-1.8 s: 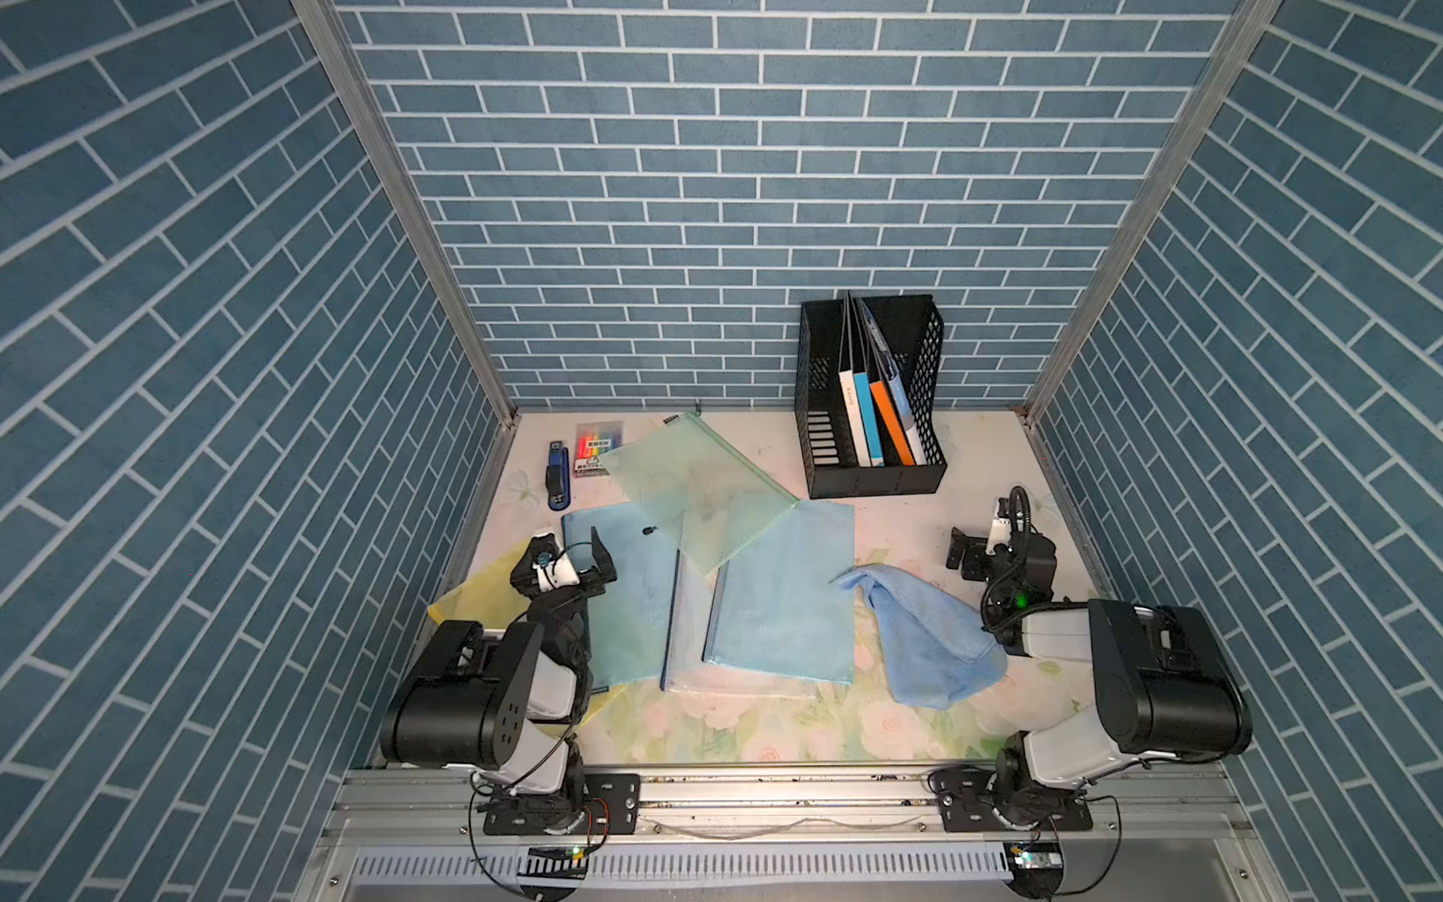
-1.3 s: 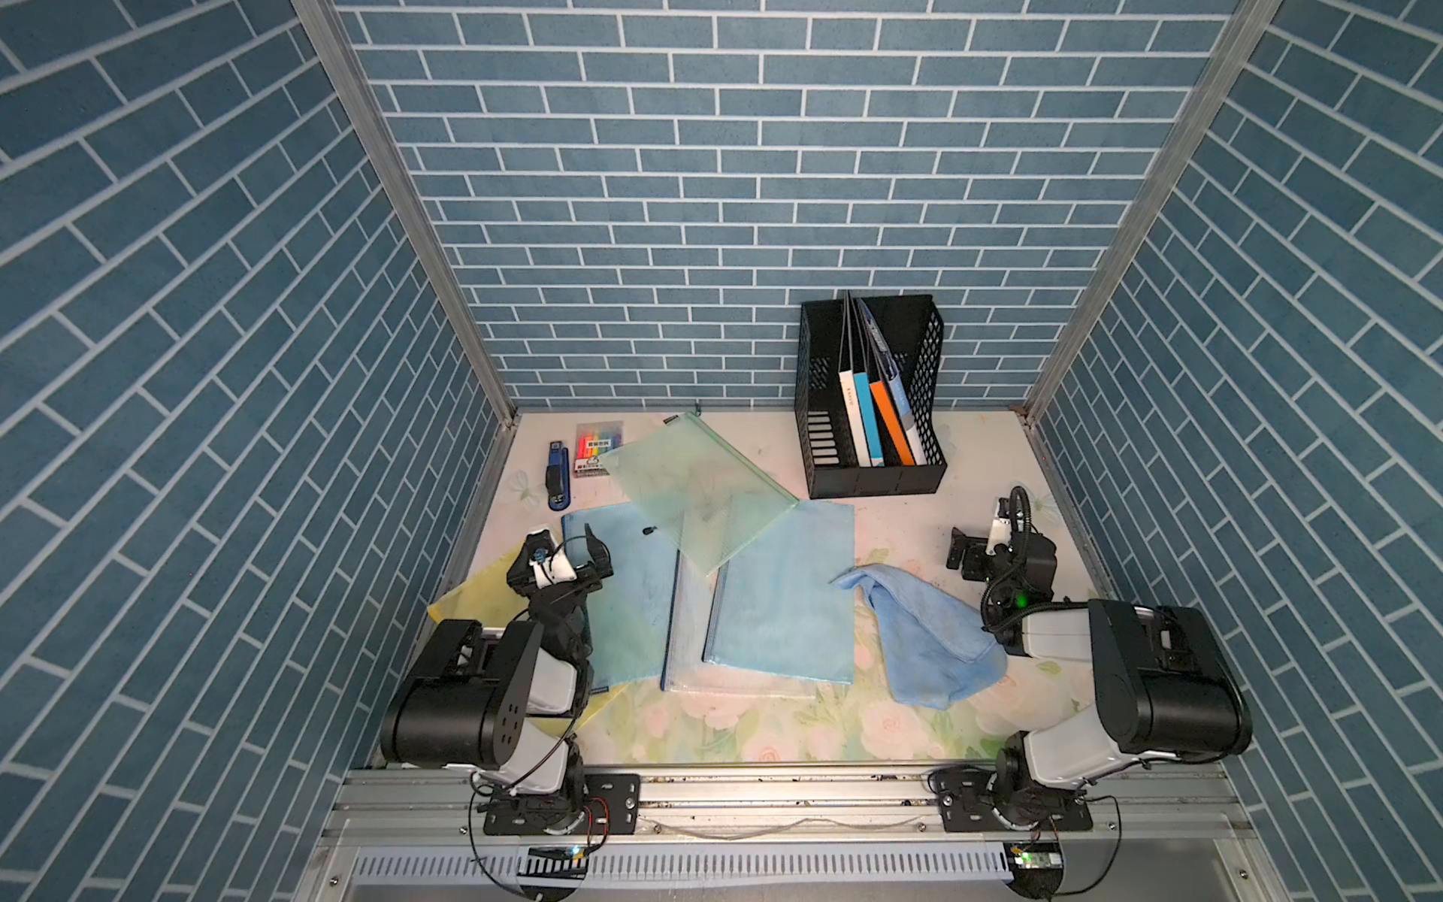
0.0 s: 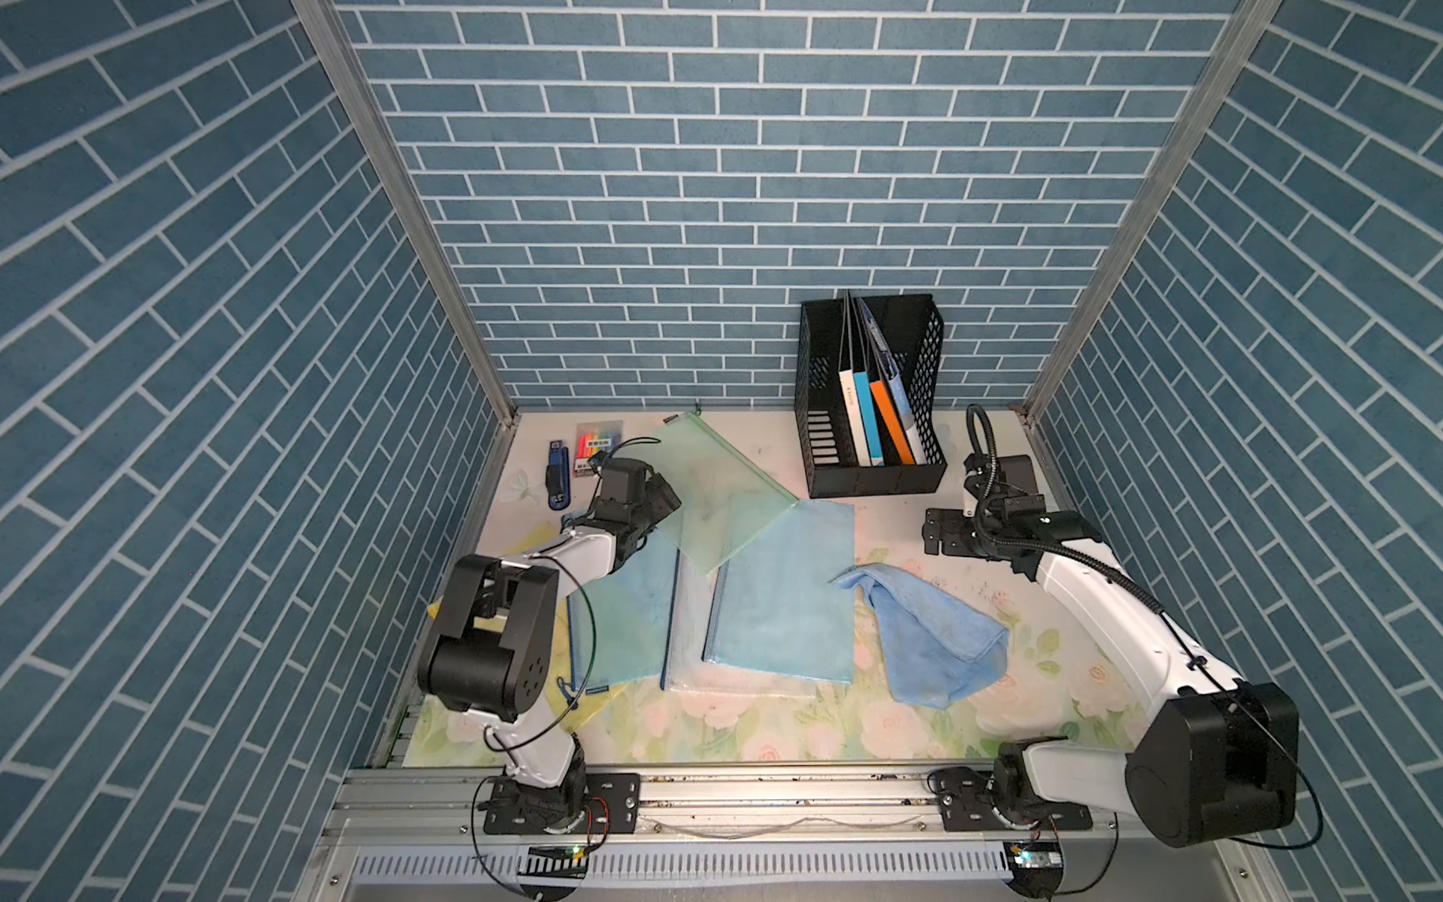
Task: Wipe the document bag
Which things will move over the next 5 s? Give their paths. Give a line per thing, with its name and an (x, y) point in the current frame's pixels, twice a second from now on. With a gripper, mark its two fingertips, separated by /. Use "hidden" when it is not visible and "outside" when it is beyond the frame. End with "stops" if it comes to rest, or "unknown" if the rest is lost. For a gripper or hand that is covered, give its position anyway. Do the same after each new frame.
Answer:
green document bag: (699, 485) (699, 485) (702, 483) (704, 481) (715, 476) (726, 474) (762, 474) (800, 526) (838, 579) (849, 607) (829, 600)
blue cloth: (931, 634) (931, 634) (931, 634) (931, 634) (931, 634) (920, 618) (942, 568) (945, 568) (948, 568) (927, 568) (886, 576)
robot's left gripper: (636, 511)/(669, 488) (657, 539)/(681, 512) (669, 532)/(683, 512) (677, 521)/(677, 521) (681, 492)/(682, 491) (712, 470)/(712, 470) (774, 444)/(774, 444) (871, 474)/(871, 474) (859, 561)/(859, 562) (784, 581)/(785, 581) (782, 582)/(783, 582)
robot's right gripper: (926, 531)/(979, 535) (929, 550)/(984, 554) (927, 557)/(982, 562) (915, 589)/(972, 604) (899, 627)/(955, 644) (911, 621)/(919, 624) (951, 570)/(952, 571) (1013, 541)/(1014, 542) (995, 553)/(997, 554) (914, 556)/(915, 556) (873, 570)/(874, 570)

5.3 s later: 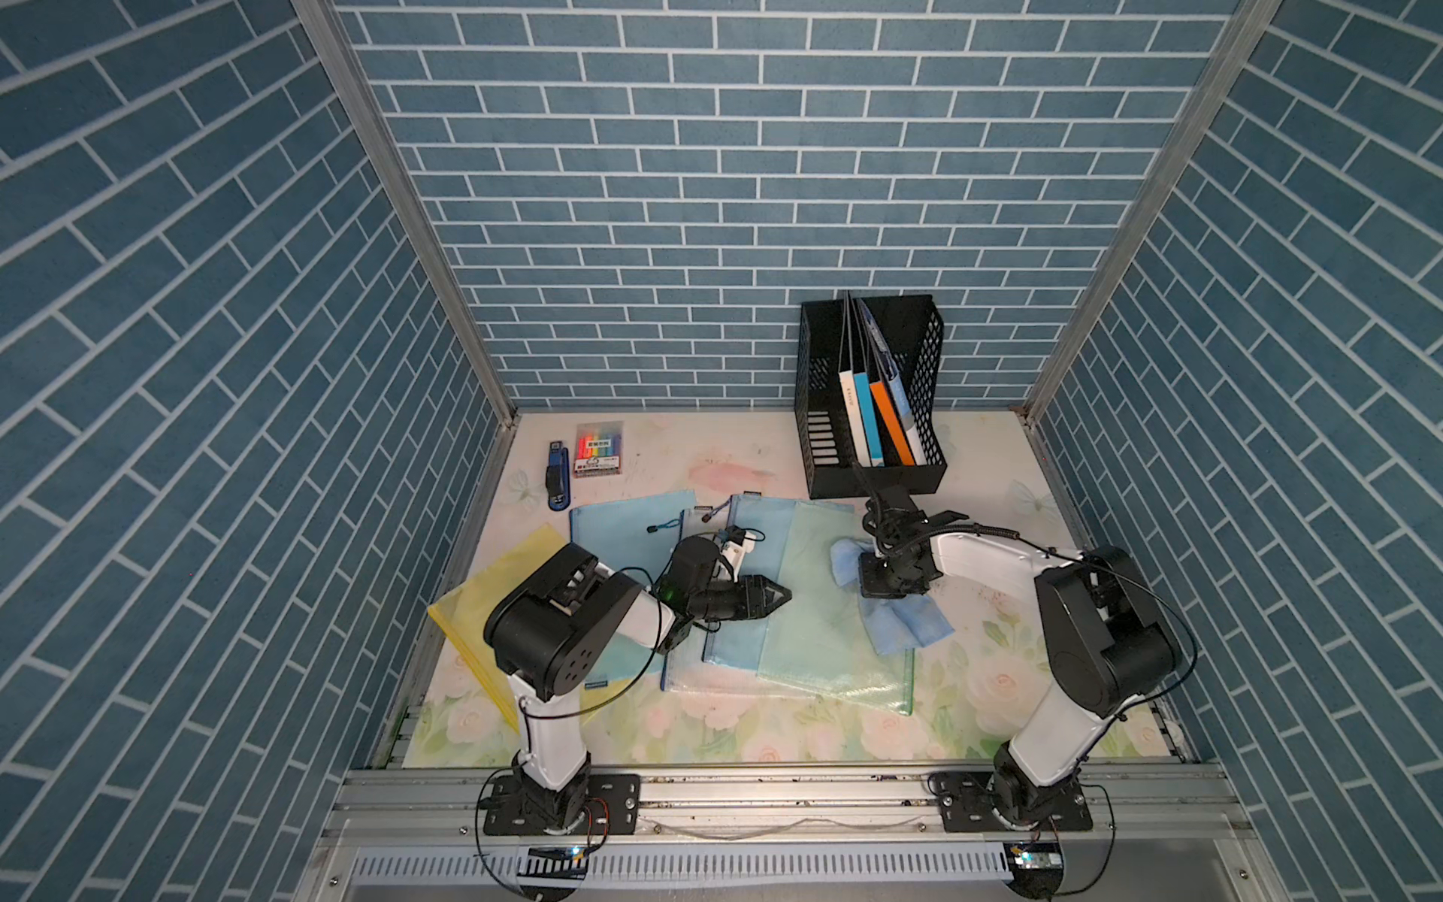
blue cloth: (891, 598) (885, 596) (860, 579) (831, 558) (805, 546) (857, 546) (816, 555) (835, 581) (838, 577) (822, 590) (875, 591)
robot's right gripper: (870, 591)/(871, 591) (866, 589)/(867, 589) (813, 572)/(815, 572) (834, 549)/(835, 549) (775, 540)/(775, 540) (855, 530)/(856, 530) (769, 541)/(770, 541) (841, 577)/(842, 577) (876, 569)/(878, 569) (778, 583)/(779, 583) (879, 579)/(880, 579)

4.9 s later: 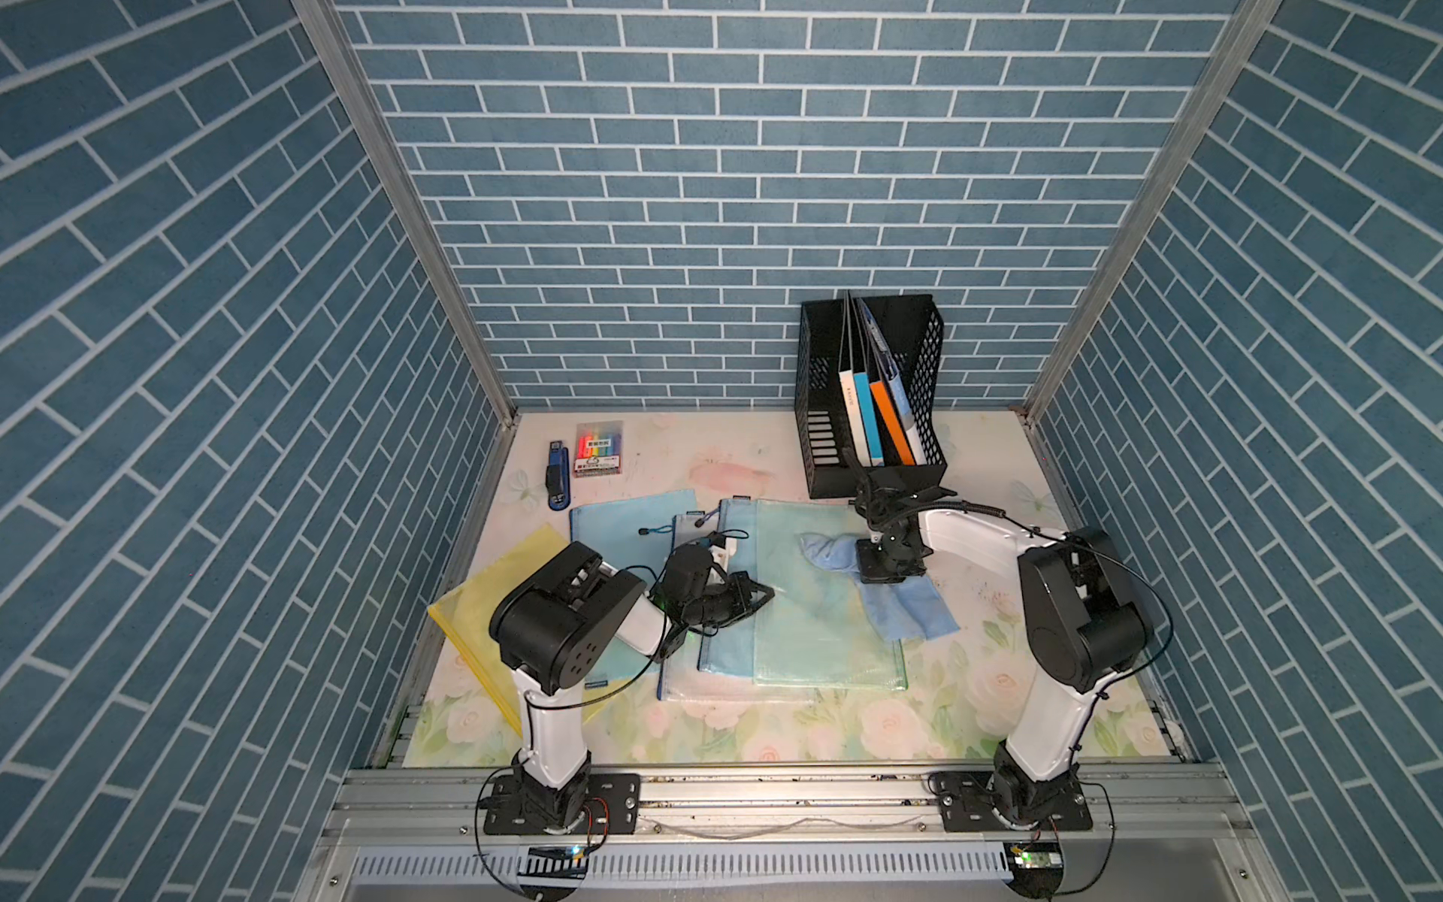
blue cloth: (891, 589) (812, 602) (826, 600) (842, 600) (866, 618) (851, 628) (874, 635) (818, 640) (872, 658) (871, 667) (785, 672)
robot's right gripper: (871, 580)/(872, 579) (787, 593)/(788, 593) (865, 582)/(866, 582) (794, 597)/(795, 596) (847, 612)/(848, 612) (801, 613)/(802, 613) (851, 624)/(852, 624) (798, 624)/(799, 623) (818, 650)/(819, 650) (857, 654)/(859, 654) (760, 656)/(761, 655)

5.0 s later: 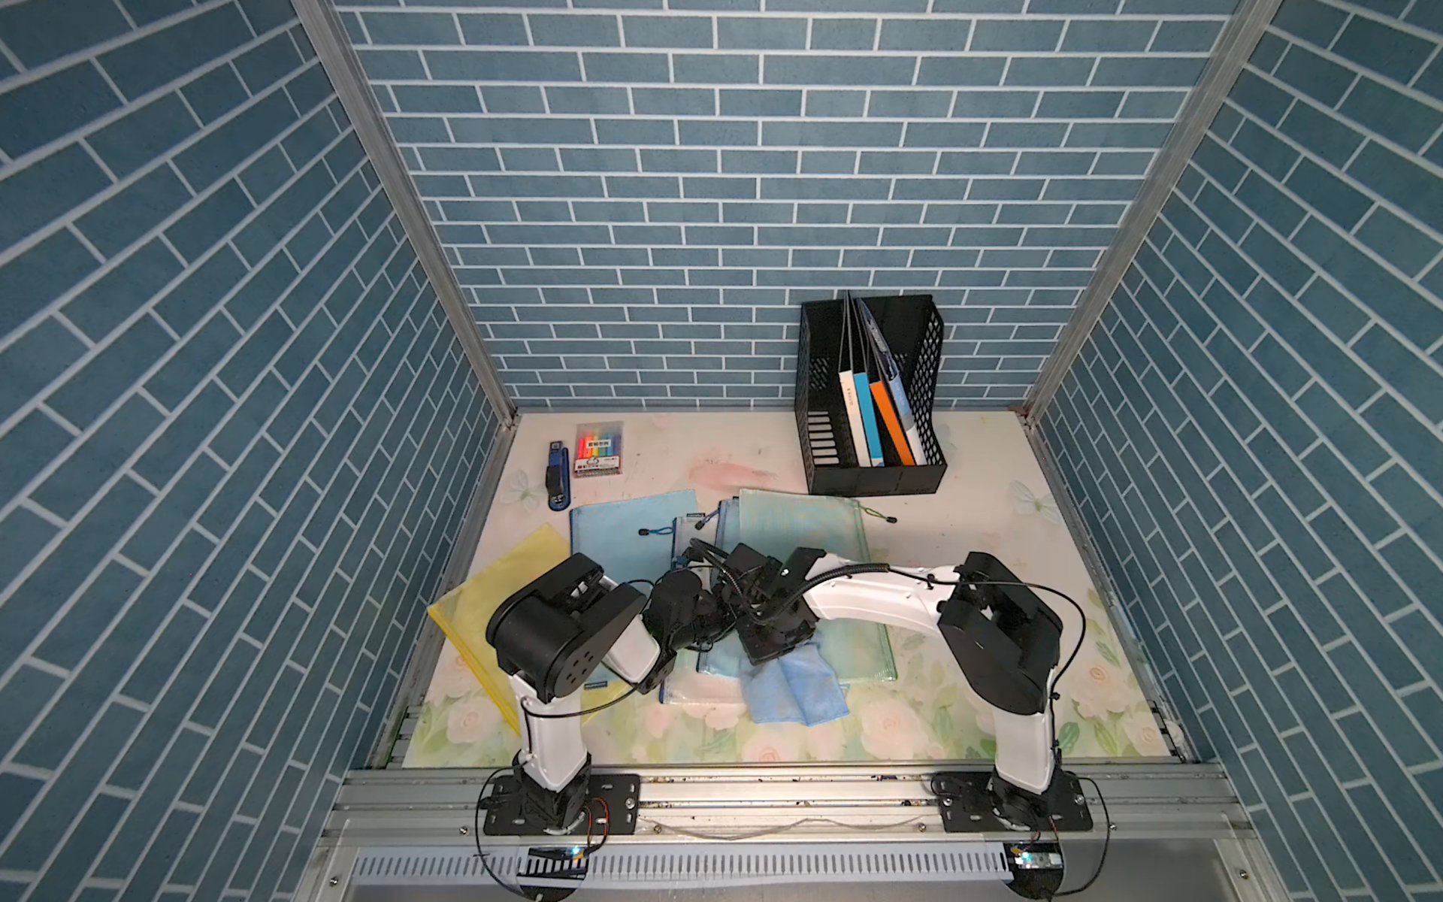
green document bag: (809, 584) (812, 584) (805, 589) (812, 589) (812, 589) (813, 588) (815, 587) (800, 576) (752, 537) (769, 558) (817, 573)
blue cloth: (785, 672) (805, 688) (922, 688) (852, 629) (865, 626) (877, 614) (888, 595) (934, 583) (953, 596) stops
robot's left gripper: (759, 597)/(760, 597) (759, 597)/(760, 597) (760, 601)/(761, 601) (764, 599)/(764, 599) (764, 600)/(765, 600) (764, 601)/(765, 601) (766, 595)/(766, 595) (767, 567)/(768, 567) (743, 517)/(743, 517) (778, 549)/(779, 549) (849, 565)/(850, 566)
robot's right gripper: (760, 656)/(761, 655) (782, 670)/(783, 670) (902, 668)/(903, 668) (836, 604)/(837, 604) (861, 604)/(862, 604) (776, 611)/(777, 611) (848, 575)/(849, 575) (935, 568)/(936, 568) (952, 586)/(953, 586) (948, 586)/(949, 586) (961, 585)/(963, 585)

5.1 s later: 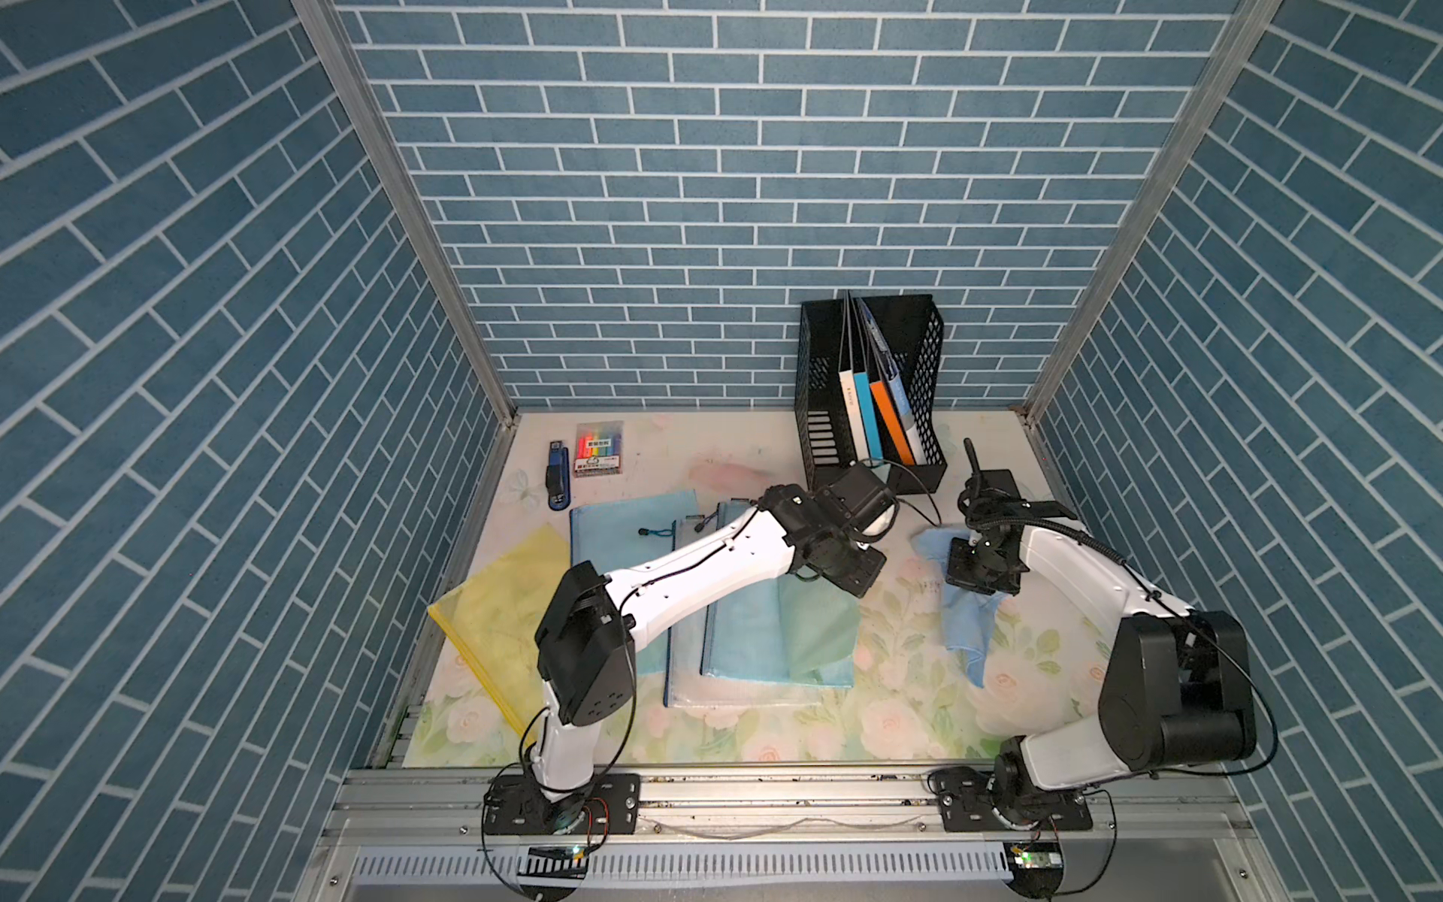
green document bag: (827, 575) (867, 586) (889, 592) (898, 597) (893, 602) (888, 607) (888, 607) (904, 609) stops
blue cloth: (965, 598) (978, 603) (998, 604) (1003, 603) (984, 600) (965, 598) (958, 631) (952, 634) stops
robot's left gripper: (861, 573)/(862, 574) (913, 578)/(914, 579) (942, 594)/(942, 595) (937, 605)/(965, 612) (880, 553)/(917, 563) (803, 570)/(835, 574) (816, 572)/(846, 575) (833, 574)/(850, 574) (841, 573)/(852, 571) stops
robot's right gripper: (965, 585)/(967, 585) (982, 588)/(983, 588) (1011, 590)/(1012, 591) (1015, 594)/(1017, 594) (1030, 577)/(1031, 578) (971, 589)/(972, 589) (946, 618)/(947, 618) (937, 617)/(938, 617) stops

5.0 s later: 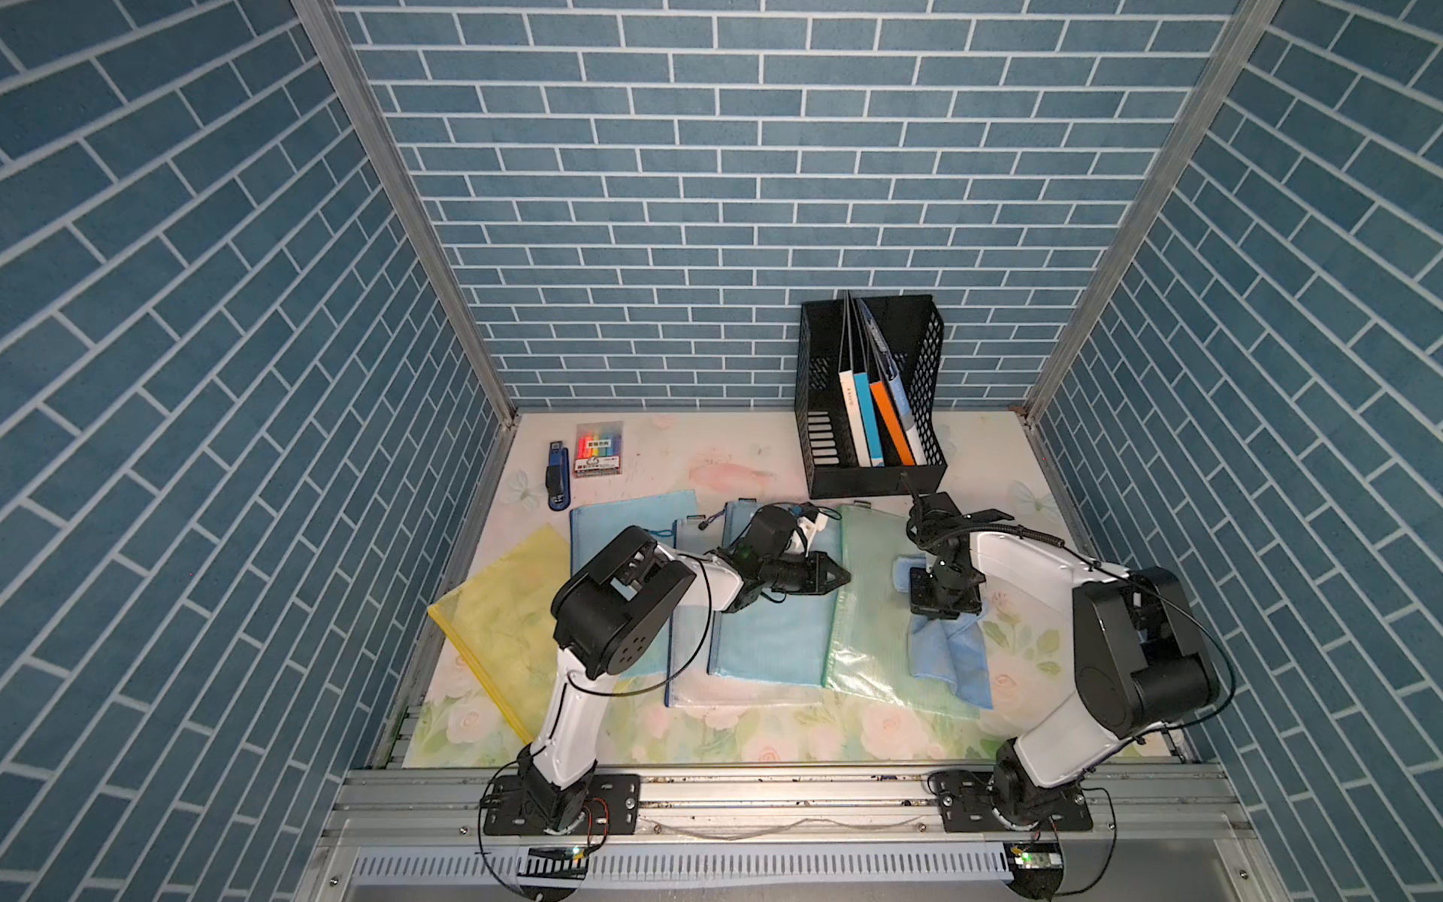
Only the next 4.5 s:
blue cloth: (945, 636) (906, 607) (890, 618) (869, 604) (873, 584) (911, 581) (910, 581) (858, 583) (907, 593) (869, 597)
robot's left gripper: (845, 578)/(850, 578) (823, 595)/(824, 595) (821, 596)/(822, 596) (817, 602)/(818, 602) stops
robot's right gripper: (930, 616)/(931, 616) (897, 596)/(898, 596) (863, 600)/(864, 599) (872, 590)/(873, 590) (817, 565)/(818, 565) (858, 563)/(859, 563) (900, 565)/(901, 565) (818, 573)/(819, 573) (918, 571)/(919, 571) (816, 587)/(817, 587)

